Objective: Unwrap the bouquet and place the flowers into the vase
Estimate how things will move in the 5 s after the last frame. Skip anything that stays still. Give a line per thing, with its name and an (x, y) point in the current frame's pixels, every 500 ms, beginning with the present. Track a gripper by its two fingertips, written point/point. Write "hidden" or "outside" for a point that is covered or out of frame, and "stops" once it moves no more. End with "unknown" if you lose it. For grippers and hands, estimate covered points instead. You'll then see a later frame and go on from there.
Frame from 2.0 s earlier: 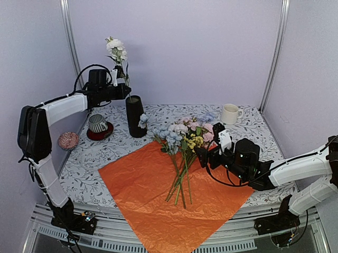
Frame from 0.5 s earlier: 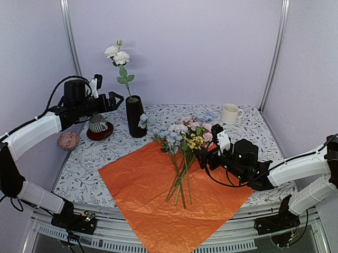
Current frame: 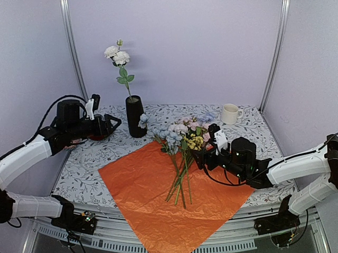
light blue flower stem: (166, 147) (166, 147) (166, 147) (166, 147) (165, 145) (163, 137) (160, 128) (160, 114) (160, 98) (158, 94) (152, 97)
robot's left gripper: (108, 124)/(121, 122) (125, 153)/(136, 154) (128, 152)/(137, 156) (126, 151)/(135, 156) (125, 151)/(135, 157) (126, 152)/(135, 158) (126, 150)/(134, 156) (135, 151)/(140, 156) (144, 144)/(147, 150) (154, 138)/(156, 146) (163, 134)/(165, 139)
robot's right gripper: (191, 150)/(209, 141) (180, 157)/(194, 152) (173, 166)/(182, 164) (170, 166)/(177, 165) (172, 170)/(178, 169) (175, 168)/(177, 167) (173, 156)/(174, 156) (172, 146)/(173, 146) (174, 141)/(175, 140) (171, 140)/(172, 139) (167, 146)/(167, 145)

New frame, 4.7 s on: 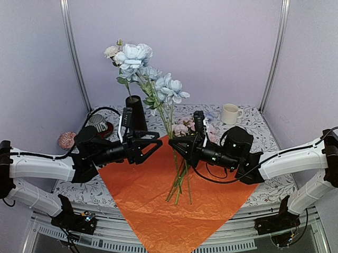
light blue flower stem: (155, 95) (150, 98) (145, 98) (123, 80) (107, 58) (101, 32) (108, 21) (121, 37) (126, 43) (121, 34) (122, 36)
robot's left gripper: (159, 135)/(162, 142) (166, 132)/(167, 135) (163, 133)/(163, 133) (139, 115)/(139, 115) (123, 88)/(123, 88) (116, 60)/(116, 60) (119, 49)/(119, 49) (125, 61)/(125, 61) (126, 67)/(127, 67) (117, 47)/(118, 47) (124, 62)/(124, 62)
robot's right gripper: (169, 142)/(170, 141) (165, 146)/(166, 145) (169, 149)/(174, 143) (190, 141)/(198, 134) (198, 142)/(209, 135) (199, 146)/(219, 137) (199, 146)/(218, 137) (198, 147)/(217, 138) stops

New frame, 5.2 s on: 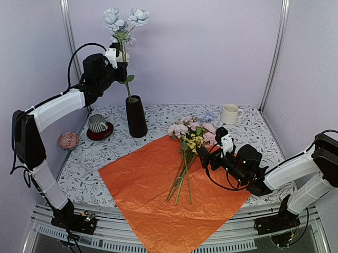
light blue flower stem: (125, 41) (132, 57) (135, 64) (136, 68) (137, 72) stops
pale pink peony stem: (182, 148) (182, 148) (182, 148) (182, 148) (182, 148) (182, 148) (182, 148) (182, 148) (180, 145) (171, 129) (166, 112)
robot's left gripper: (125, 64)/(125, 64) (131, 77)/(131, 77) (128, 93)/(137, 93) (125, 97)/(135, 97) (124, 119)/(133, 120) (118, 139)/(127, 141) (117, 146)/(125, 149) (115, 144)/(123, 148) (116, 145)/(124, 149) (118, 145)/(125, 148) (136, 143)/(140, 147)
robot's right gripper: (197, 148)/(215, 138) (196, 147)/(215, 137) (196, 148)/(215, 137) (195, 149)/(214, 138) (191, 144)/(210, 136) (191, 149)/(208, 146) (186, 158)/(197, 157) (184, 168)/(192, 167) (185, 177)/(188, 177) (181, 160)/(182, 160) (176, 152)/(177, 152)

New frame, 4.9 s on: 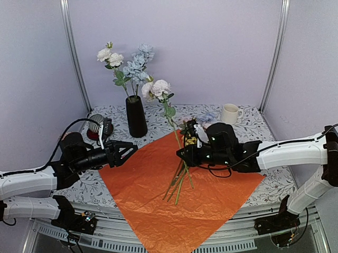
pale pink peony stem: (166, 114) (167, 92) (156, 93) (143, 96) (137, 97) (130, 91) (115, 74) (105, 50) (101, 34) (107, 45) (116, 70)
robot's left gripper: (133, 145)/(137, 148) (146, 139)/(150, 143) (155, 132)/(159, 137) (157, 129)/(160, 135) (159, 131)/(159, 131) (150, 129)/(150, 129) (126, 110)/(126, 110) (119, 80)/(119, 80) (111, 53)/(111, 53) (120, 61)/(120, 61) (124, 82)/(126, 82)
robot's right gripper: (177, 153)/(178, 153) (178, 144)/(179, 143) (172, 146)/(173, 146) (161, 155)/(162, 154) (158, 159)/(159, 157) (167, 158)/(175, 147) (183, 144)/(197, 132) (198, 141)/(218, 131) (197, 143)/(217, 134) stops

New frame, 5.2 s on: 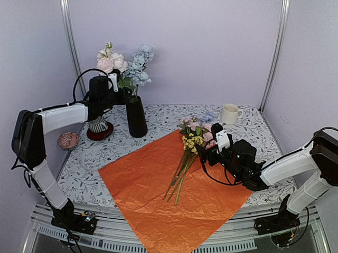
yellow flower bunch: (189, 151) (189, 151) (189, 151) (189, 151) (189, 151) (189, 151) (189, 151) (189, 151) (189, 151) (190, 148) (191, 140)
robot's left gripper: (122, 92)/(131, 91) (116, 99)/(131, 97) (105, 110)/(121, 107) (105, 137)/(119, 134) (110, 148)/(123, 145) (113, 149)/(126, 151) (114, 149)/(126, 155) (116, 147)/(127, 154) (115, 146)/(126, 153) (114, 147)/(125, 154) (112, 147)/(123, 152)
robot's right gripper: (196, 144)/(215, 134) (195, 144)/(215, 134) (195, 144)/(214, 134) (190, 142)/(209, 134) (187, 140)/(207, 135) (190, 145)/(208, 141) (187, 152)/(195, 153) (179, 162)/(186, 164) (182, 162)/(187, 164) (188, 159)/(189, 159) (189, 152)/(189, 152)

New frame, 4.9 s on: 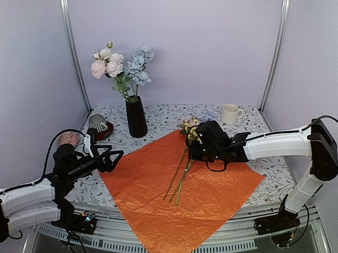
yellow flower bunch: (192, 141) (177, 134) (158, 136) (153, 137) (151, 135) (149, 132) (126, 106) (117, 87) (118, 63) (124, 61) (131, 61)
robot's left gripper: (112, 147)/(123, 152) (131, 147)/(139, 151) (148, 144)/(154, 147) (155, 148)/(157, 149) (157, 148)/(158, 148) (152, 143)/(153, 144) (130, 118)/(131, 118) (121, 99)/(122, 99) (117, 67)/(119, 67) (128, 69)/(129, 69) (131, 66)/(132, 67)
robot's right gripper: (189, 152)/(190, 152) (178, 147)/(179, 147) (159, 156)/(159, 155) (157, 158)/(157, 158) (155, 158)/(156, 157) (161, 158)/(165, 154) (198, 130)/(205, 129) (206, 139)/(213, 136) (201, 140)/(208, 136) (199, 139)/(205, 135) (197, 140)/(204, 135)

